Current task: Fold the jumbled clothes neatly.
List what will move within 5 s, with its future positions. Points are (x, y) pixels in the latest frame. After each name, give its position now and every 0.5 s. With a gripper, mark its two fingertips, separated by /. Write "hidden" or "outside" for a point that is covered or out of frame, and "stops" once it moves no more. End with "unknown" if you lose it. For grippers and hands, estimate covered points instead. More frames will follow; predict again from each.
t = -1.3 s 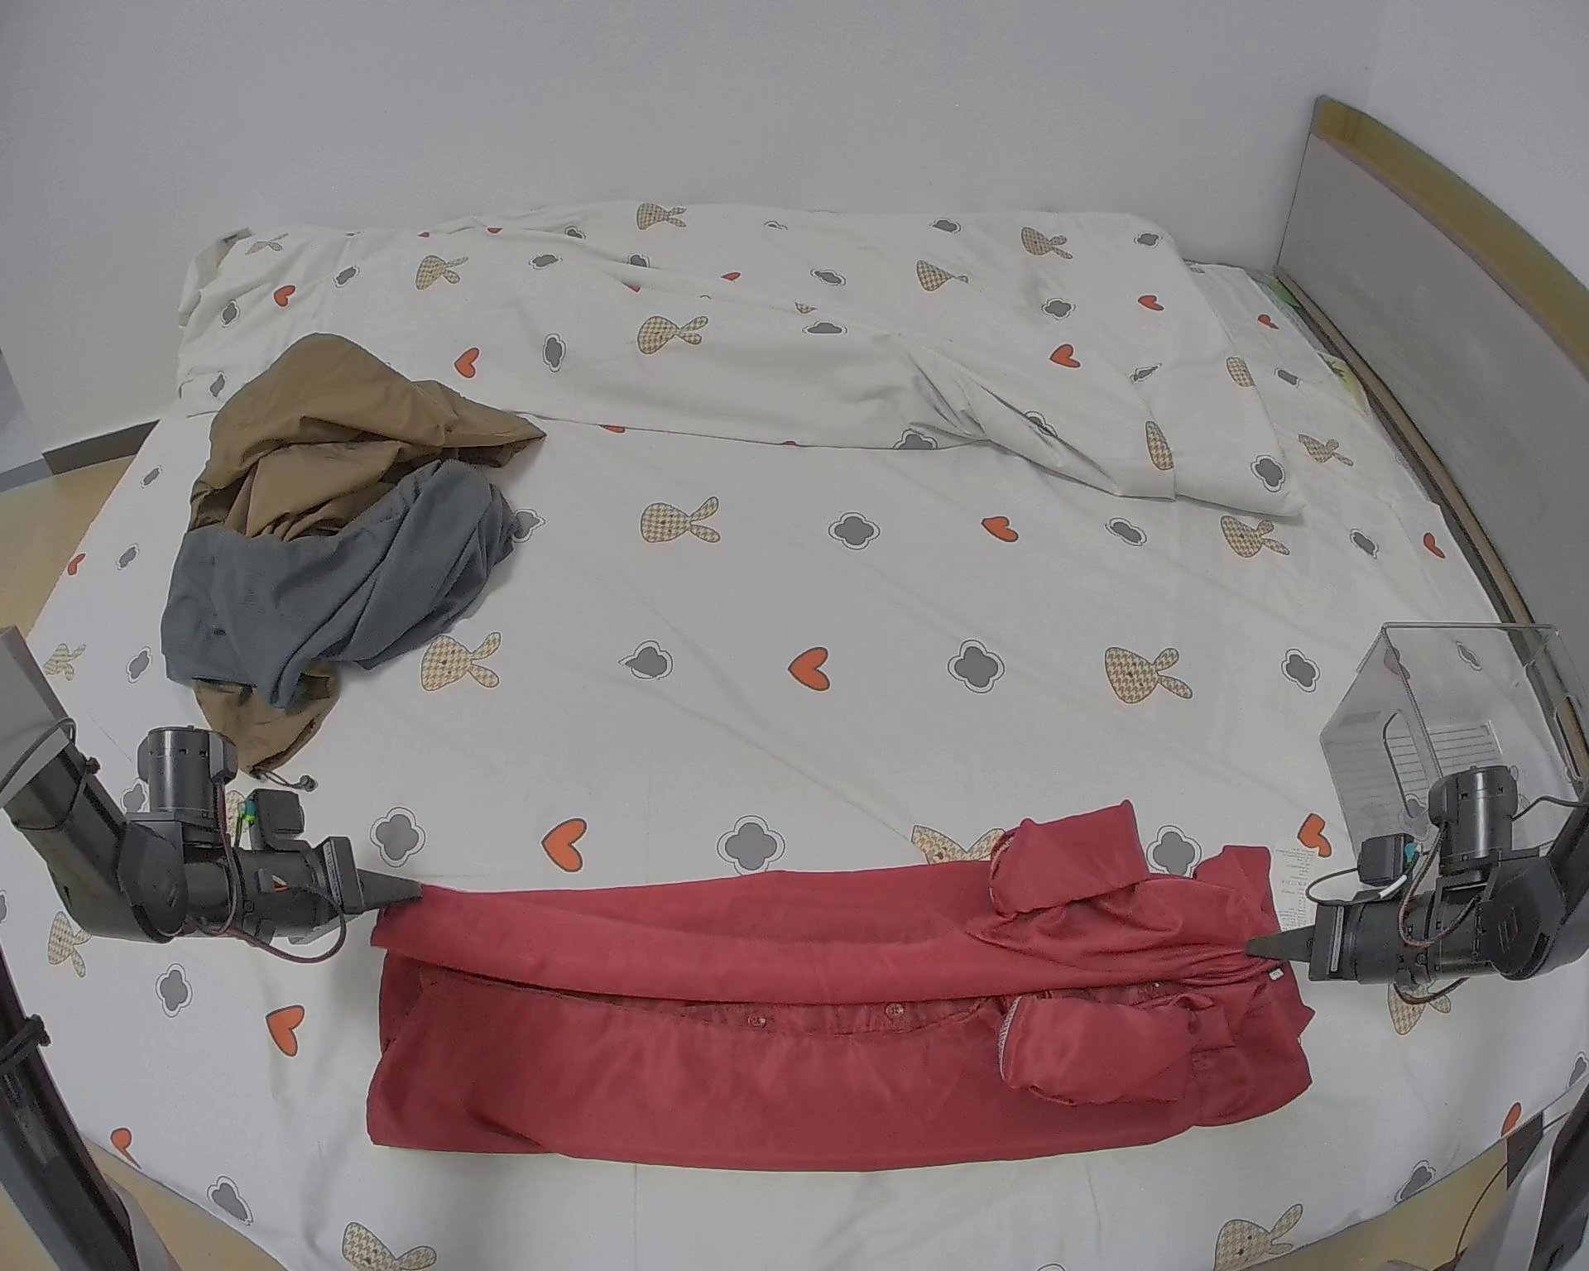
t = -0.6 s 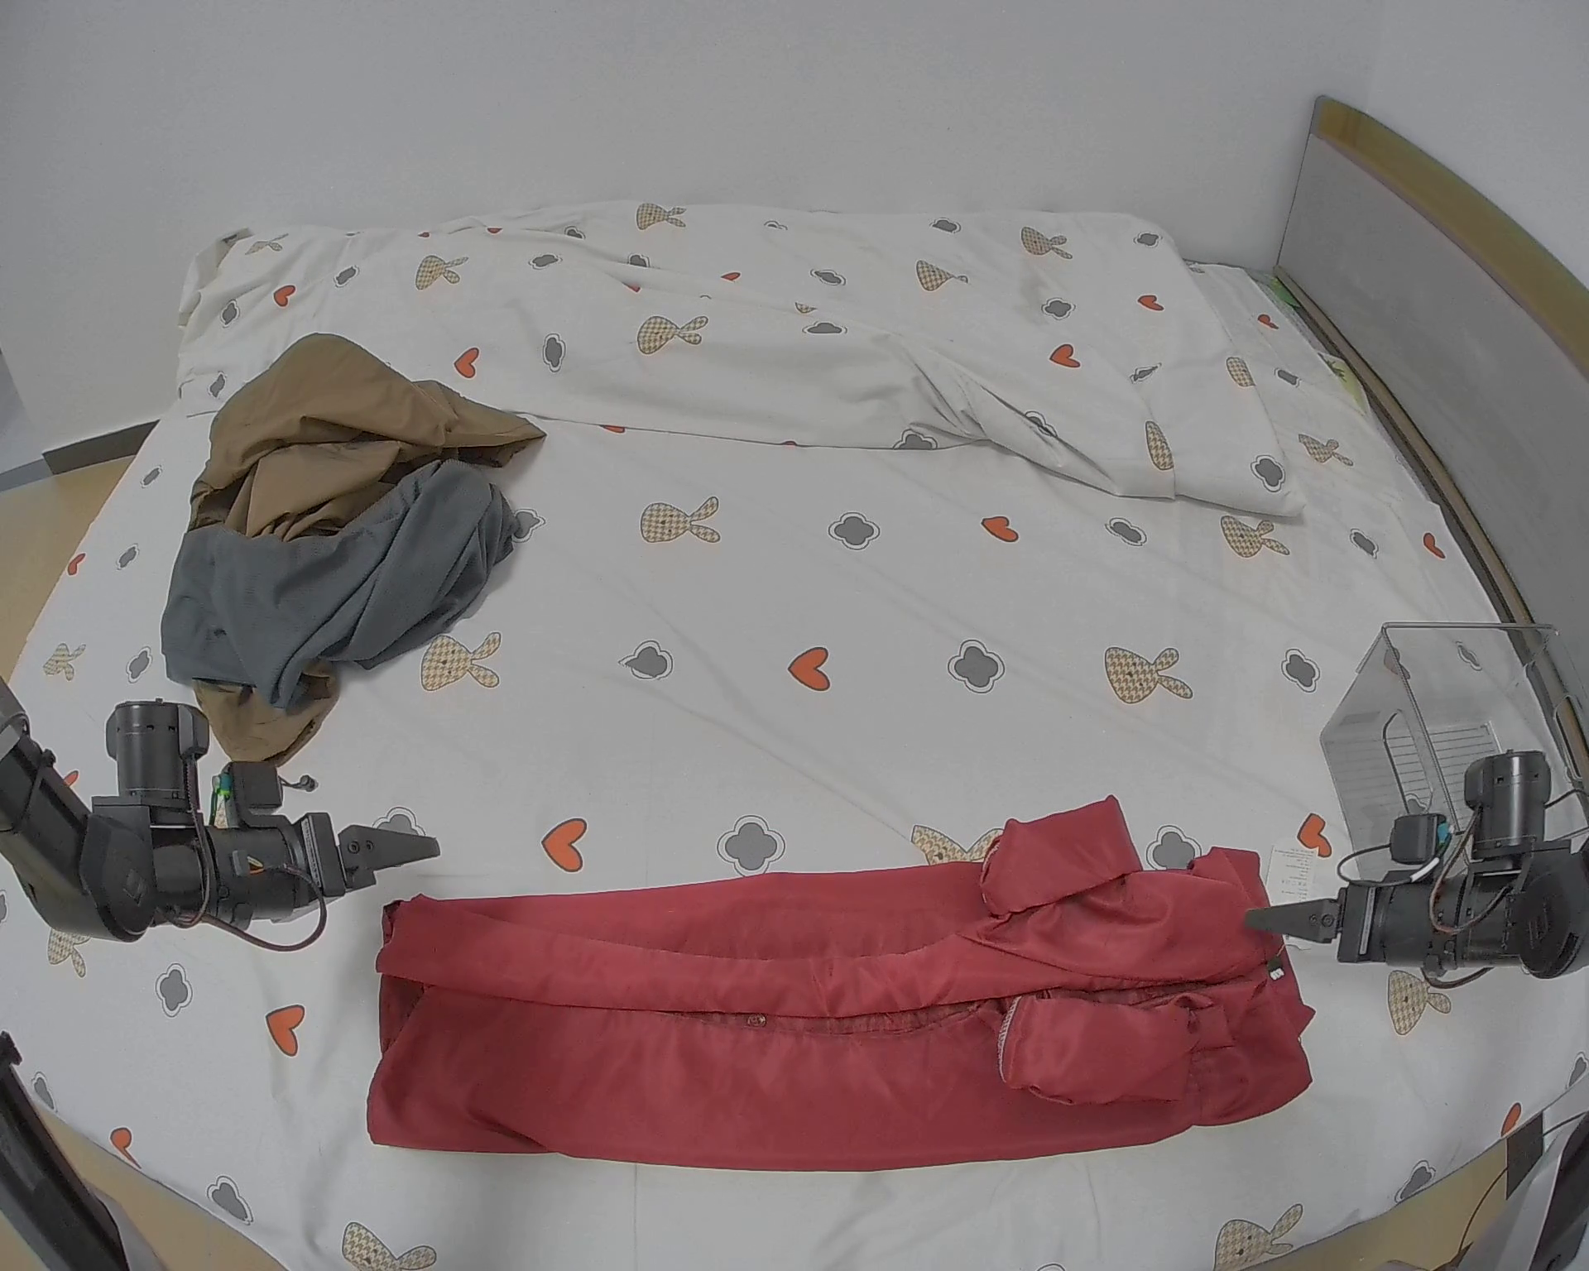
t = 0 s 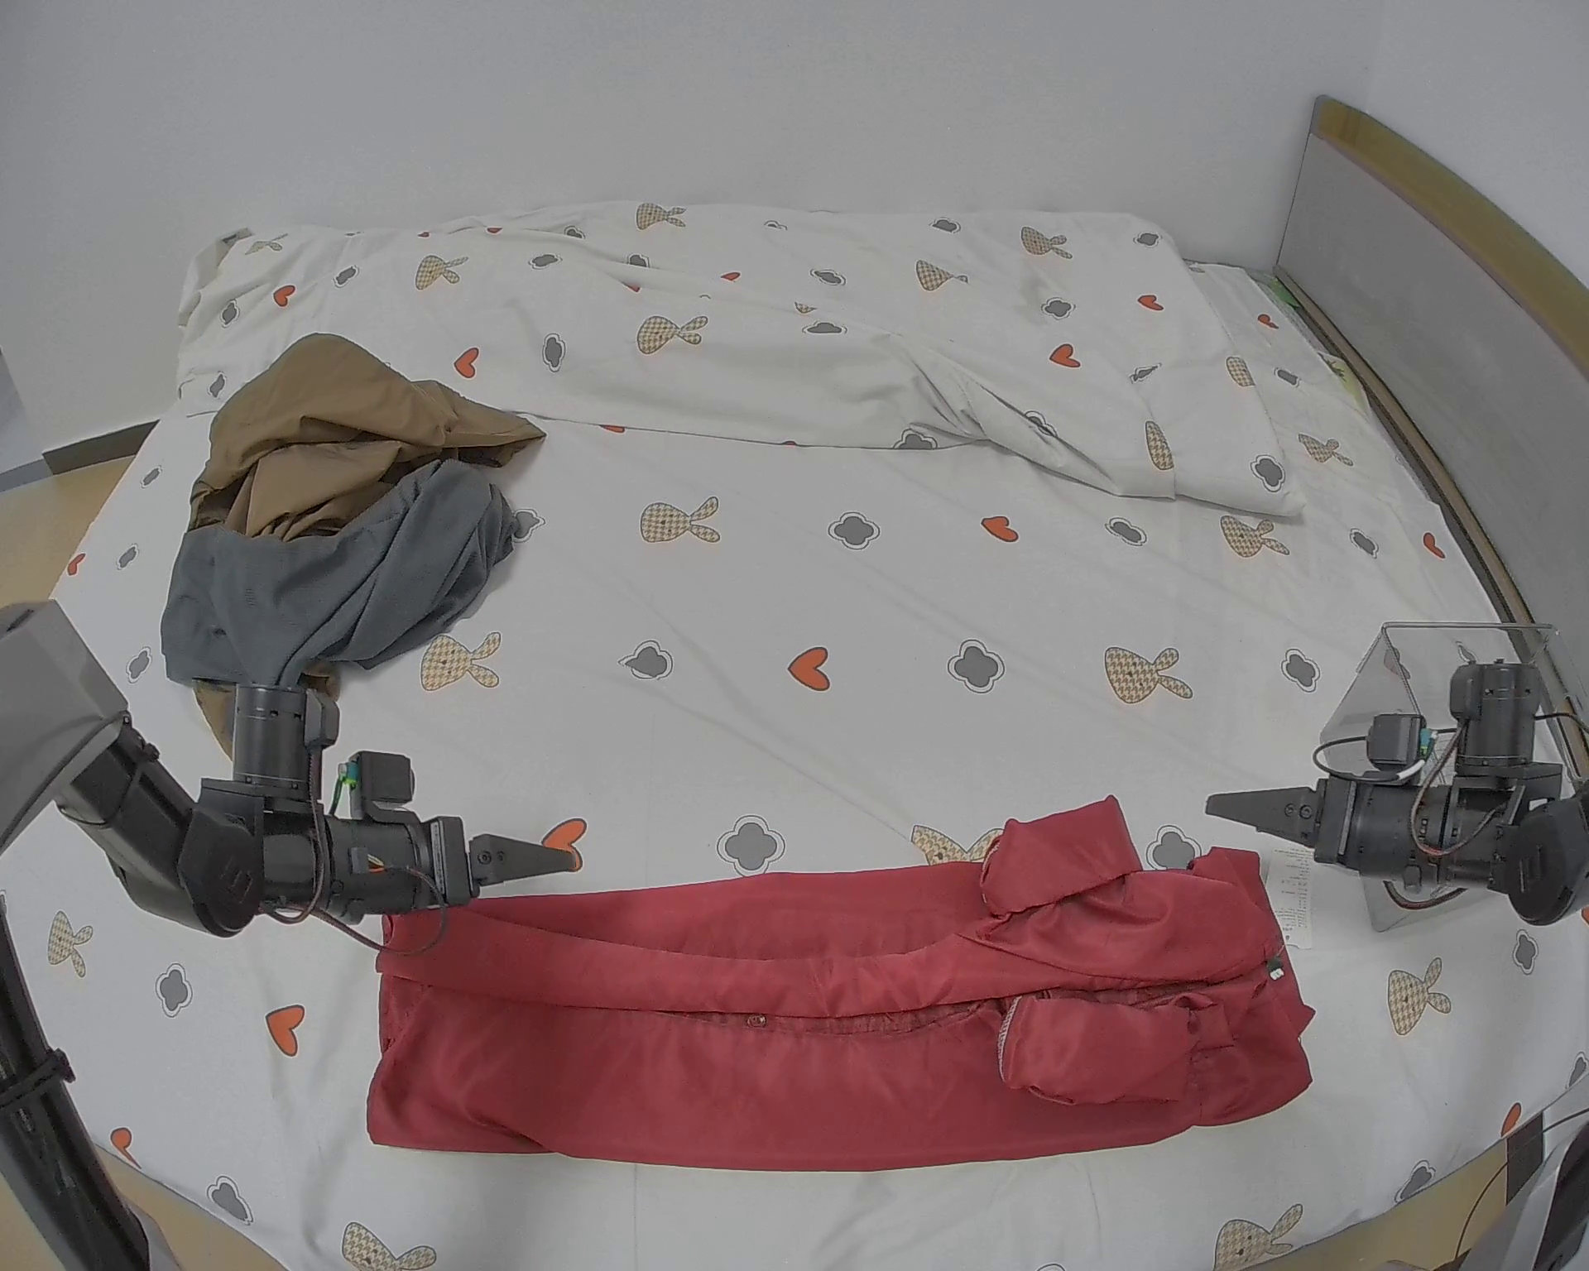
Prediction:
robot's left gripper: (502, 865)/(569, 851) (502, 976)/(572, 964) (473, 1019)/(545, 1028) (514, 888)/(584, 875) (602, 928)/(675, 912) (569, 989)/(641, 971) (563, 924)/(634, 900) (579, 873)/(649, 845) (586, 885)/(656, 855) (581, 889)/(650, 858) (566, 891)/(633, 858)
robot's right gripper: (1216, 796)/(1265, 816) (1168, 821)/(1217, 846) (1170, 867)/(1209, 899) (1170, 875)/(1206, 918) (1177, 904)/(1213, 950) (1195, 928)/(1230, 973) (1277, 753)/(1301, 814) (1207, 755)/(1237, 813) (1086, 763)/(1120, 829) (1067, 896)/(1107, 957) (1079, 909)/(1119, 961)

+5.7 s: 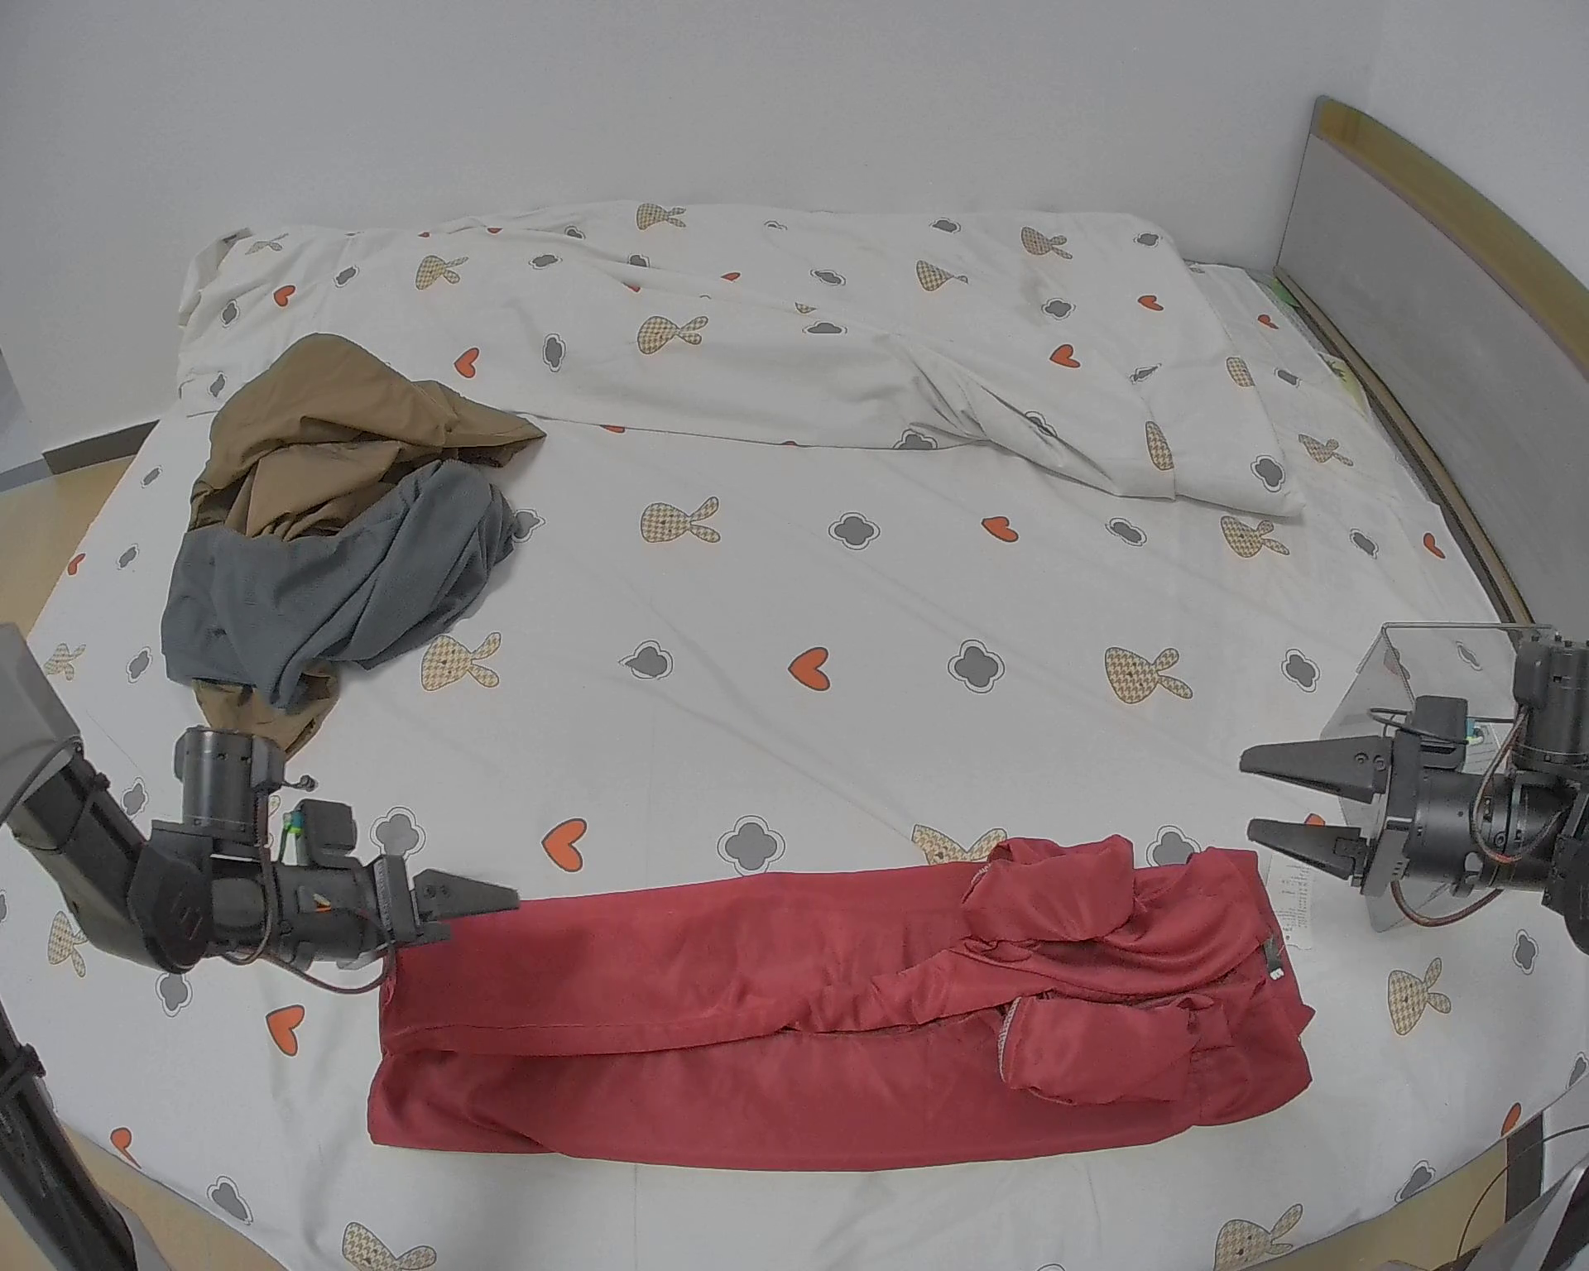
robot's left gripper: (458, 922)/(521, 891) (367, 960)/(422, 942) (384, 965)/(440, 952) (409, 944)/(464, 928) (428, 906)/(430, 905) (406, 802)/(408, 801) (403, 829)/(411, 824) (327, 851)/(381, 835) (351, 921)/(408, 923) (394, 943)/(443, 946) (437, 947)/(483, 939)
robot's right gripper: (1246, 756)/(1252, 827) (1301, 725)/(1293, 800) (1320, 711)/(1309, 785) stops

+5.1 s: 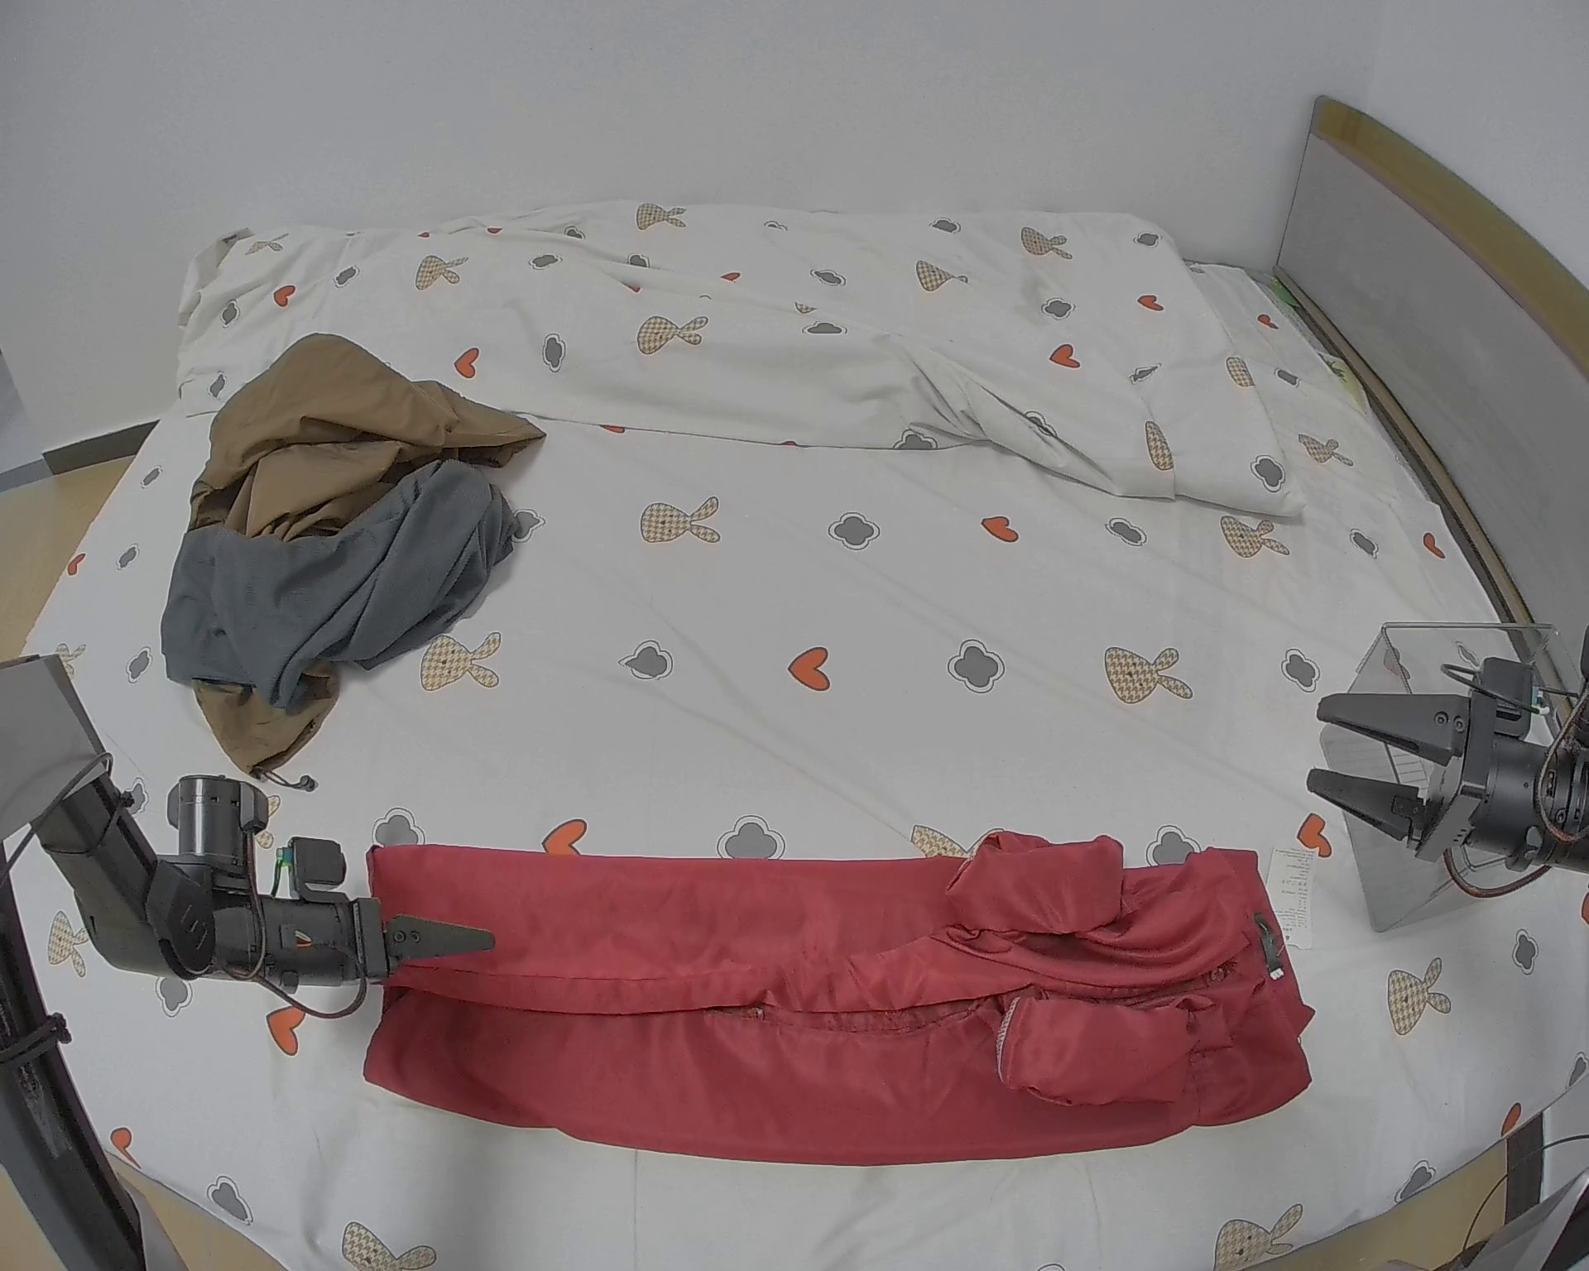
red shirt: (832, 993) (838, 994) (811, 992) (734, 982) (656, 972) (630, 970) (635, 954) (681, 955) (744, 962) (789, 963) (807, 965)
robot's left gripper: (446, 943)/(492, 931) (487, 958)/(534, 950) (492, 946)/(494, 946) (390, 901)/(393, 899) (270, 880)/(272, 878) (277, 852)/(281, 852) (412, 825)/(418, 825) (563, 795)/(571, 796) (768, 853)/(777, 855) (905, 878)/(914, 880) (917, 879)/(1063, 919)

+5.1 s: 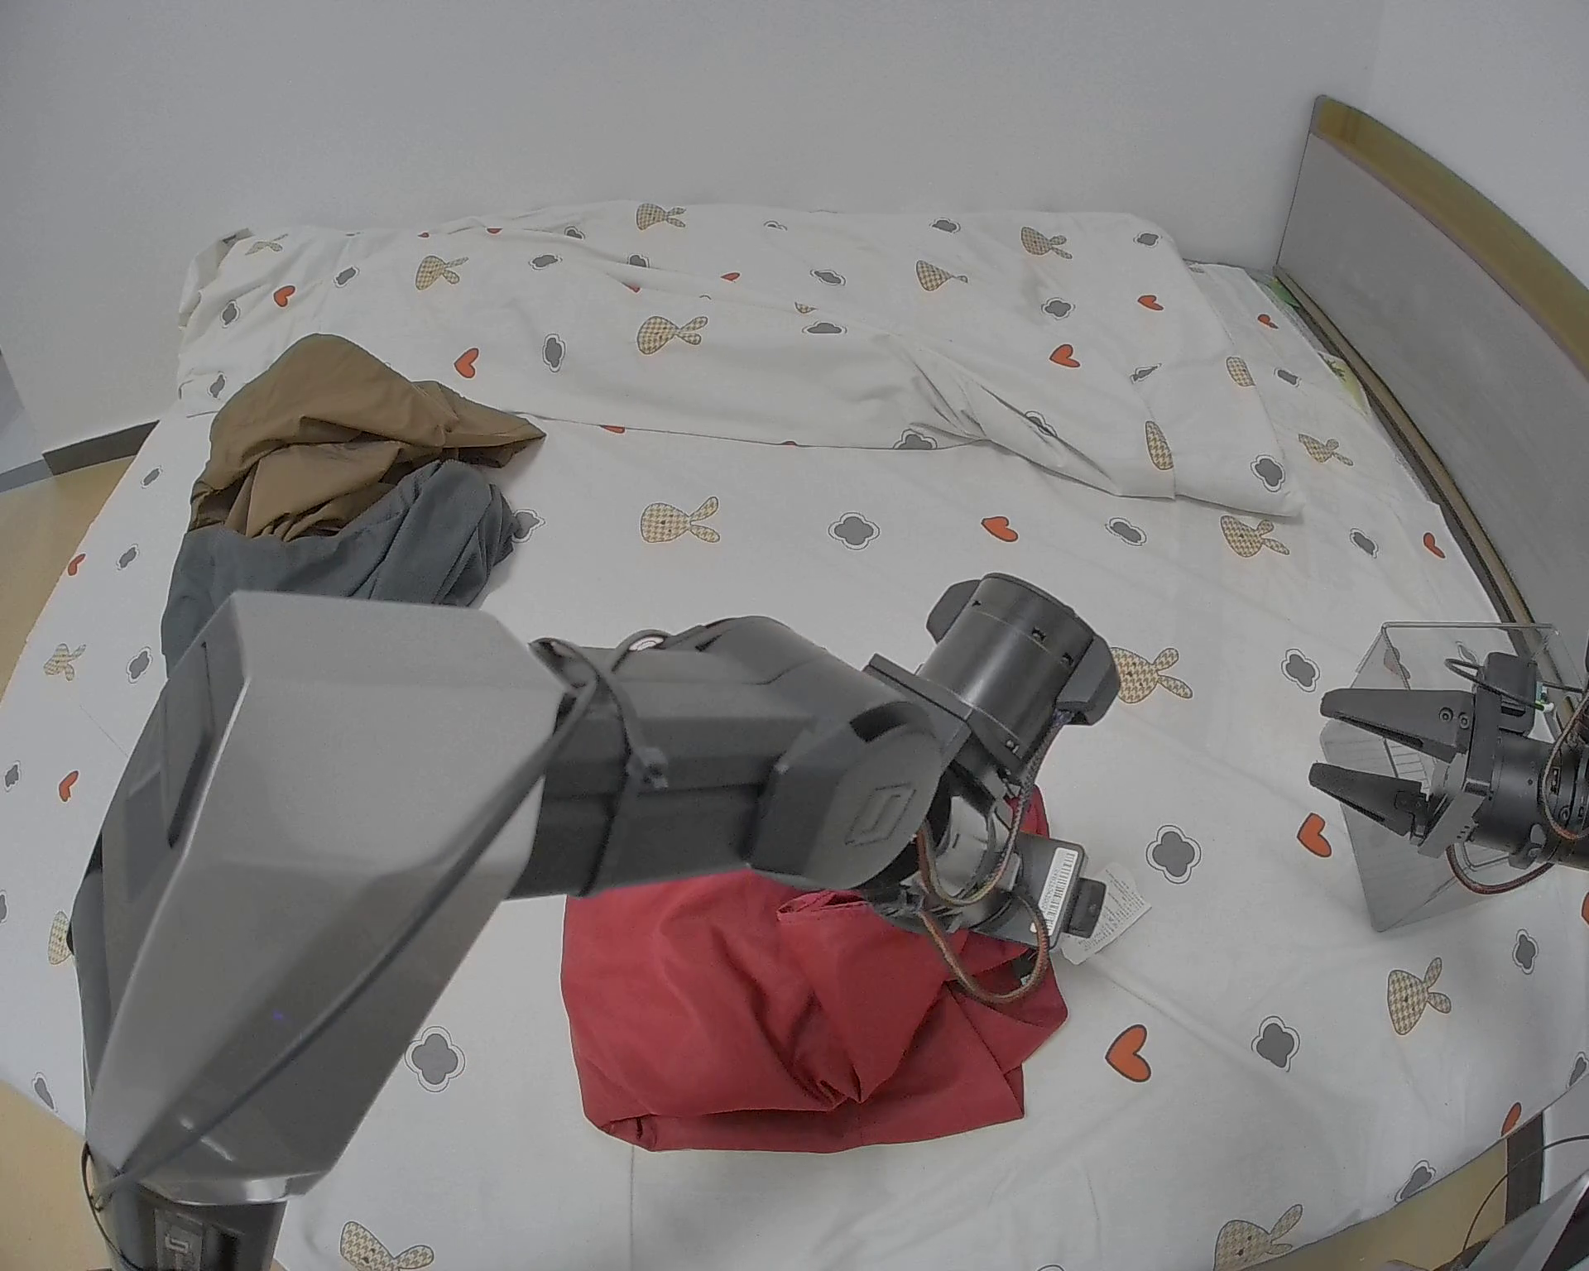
robot's left gripper: (935, 870)/(1083, 909) (947, 846)/(1108, 858) (610, 851)/(728, 834) (498, 796)/(582, 752) (396, 722)/(461, 656) (375, 709)/(437, 640) (380, 717)/(443, 649) (431, 773)/(500, 711) (588, 864)/(674, 843) (645, 927)/(738, 920) (624, 954)/(715, 944)
robot's right gripper: (1330, 698)/(1316, 771) (1323, 706)/(1308, 780) (1178, 664)/(1178, 777) (898, 626)/(1005, 712) (771, 861)/(924, 827) (797, 930)/(939, 872) (973, 960)/(1112, 898) (1036, 979)/(1181, 930) (958, 961)/(1112, 933) (943, 1000)/(1076, 982) (985, 1025)/(1111, 1009)

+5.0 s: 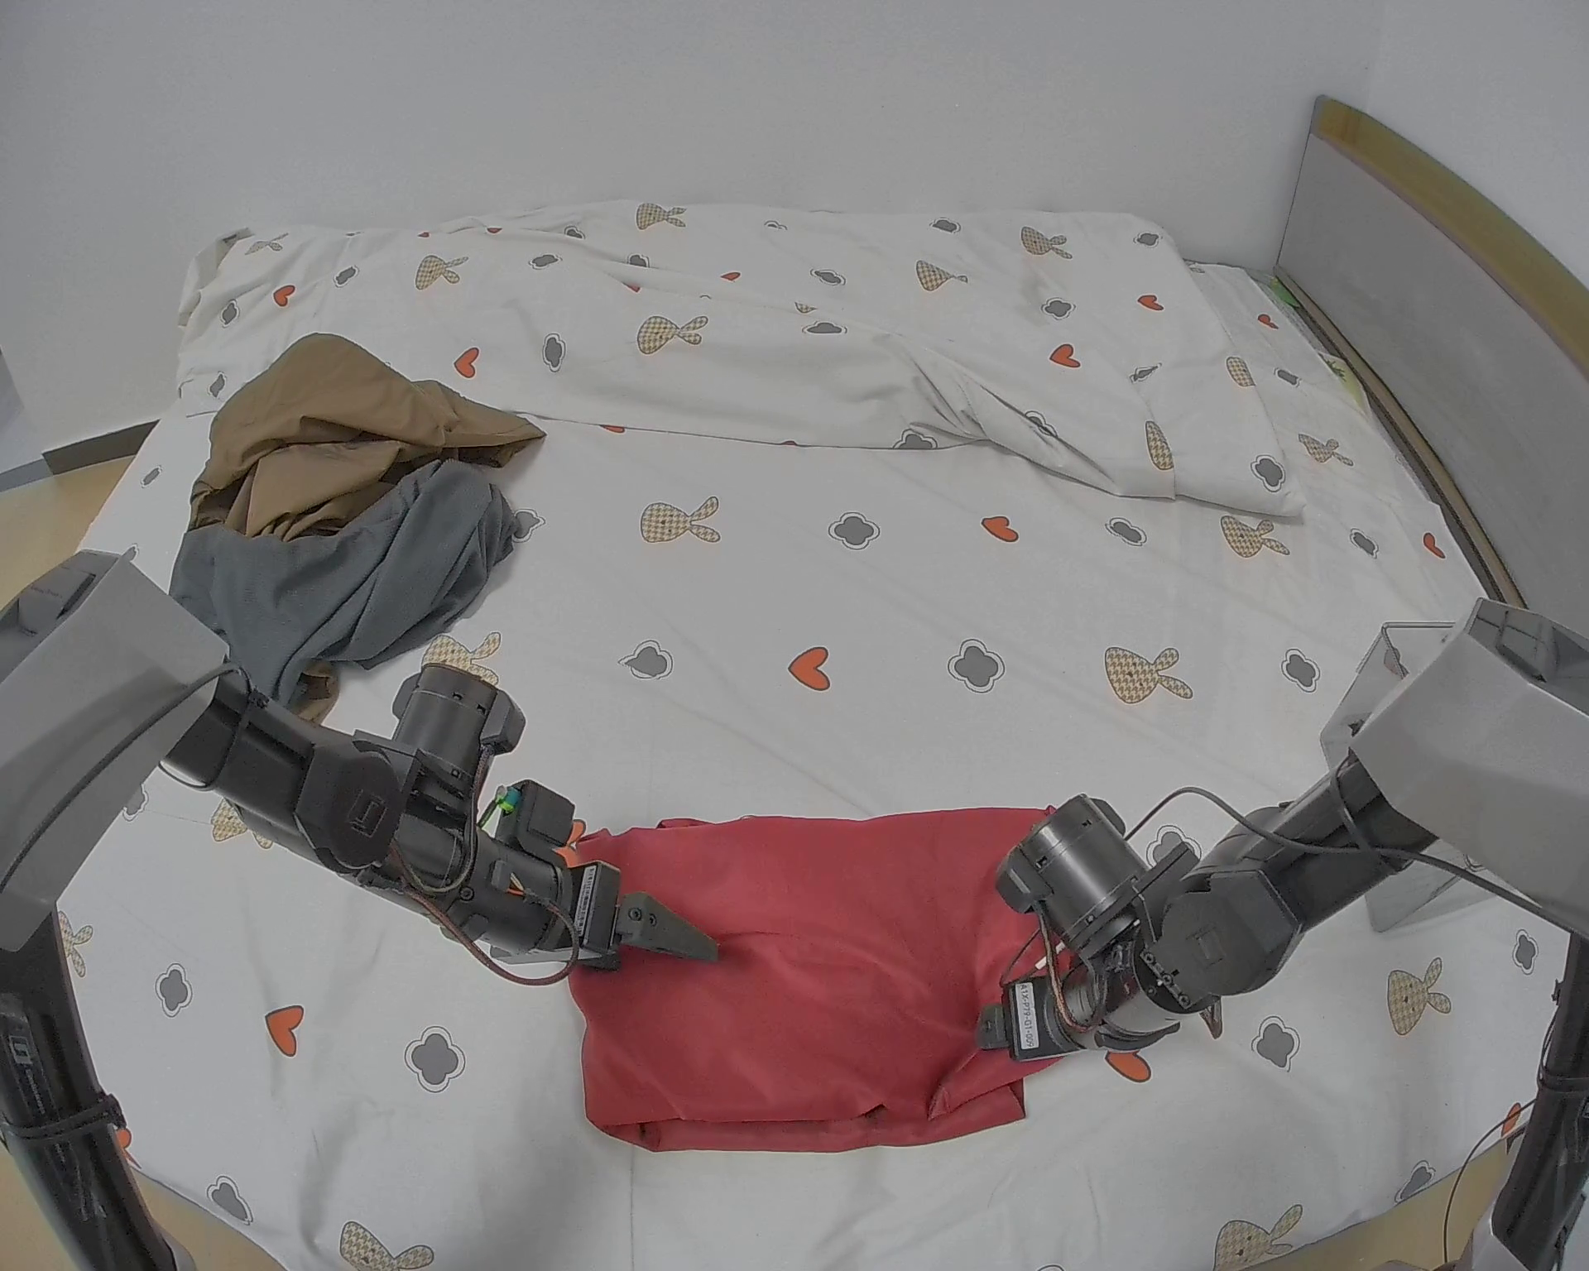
robot's left gripper: (624, 954)/(715, 944) (596, 938)/(686, 927) (506, 872)/(598, 867) (320, 748)/(408, 744) (462, 840)/(531, 818) (547, 935)/(614, 927) (564, 942)/(631, 932) (584, 932)/(651, 923) (610, 944)/(678, 939) (653, 953)/(714, 949) (677, 961)/(739, 960)
robot's right gripper: (985, 1025)/(1111, 1009) (1019, 977)/(1151, 966) (1089, 983)/(1171, 983) (1332, 911)/(1257, 970) (1176, 903)/(1180, 958) (1074, 957)/(1117, 984) (1029, 939)/(1076, 963) (987, 940)/(1037, 961) (959, 952)/(1010, 970) (905, 948)/(960, 967) (885, 969)/(951, 997)

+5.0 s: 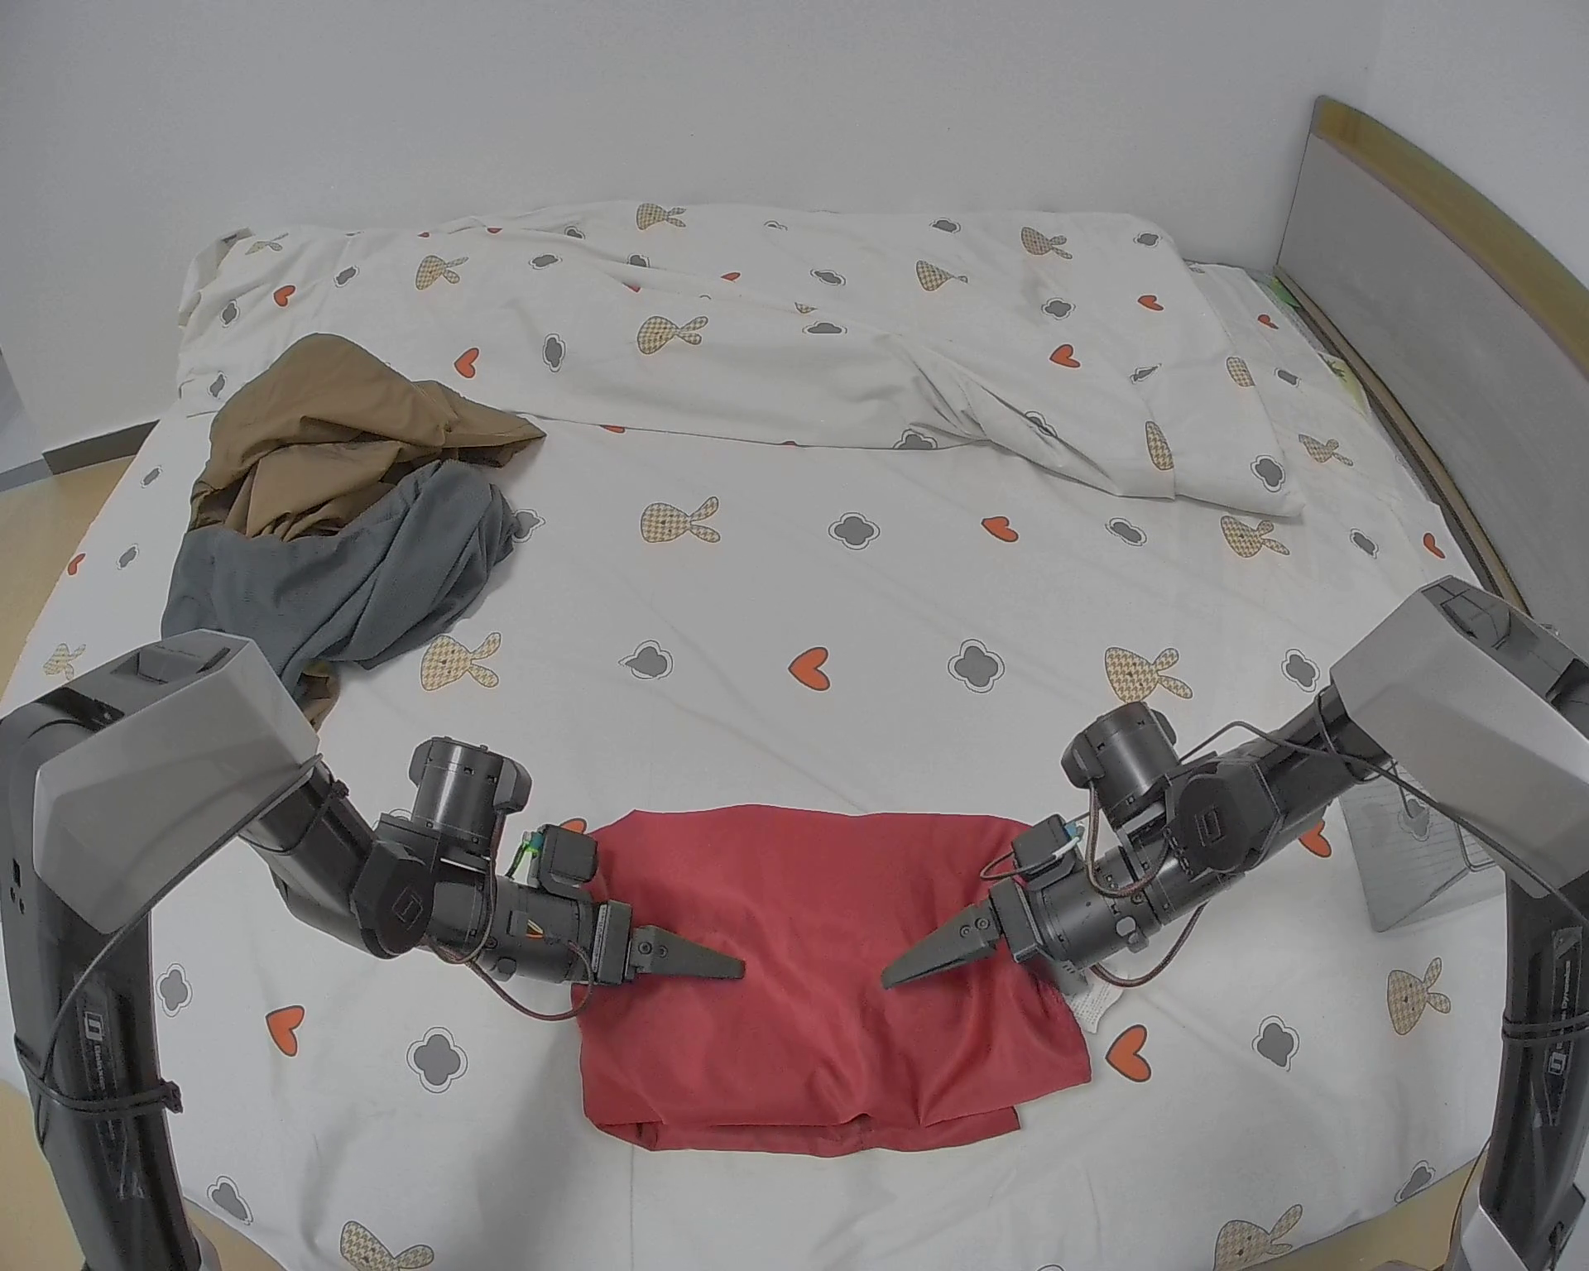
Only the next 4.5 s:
robot's left gripper: (677, 961)/(739, 960) (674, 957)/(736, 958) (669, 960)/(730, 960) (668, 956)/(729, 956) (701, 951)/(765, 949) (712, 956)/(776, 955) (716, 953)/(780, 948) (727, 955)/(792, 950) (757, 958)/(766, 957) (761, 953)/(771, 953)
robot's right gripper: (885, 969)/(951, 997) (837, 946)/(912, 990) (897, 957)/(958, 982) (851, 966)/(920, 983) (810, 986)/(882, 996) (817, 988)/(889, 997) (824, 982)/(894, 994) (817, 976)/(887, 987) (843, 984)/(859, 986) (837, 996)/(848, 998)

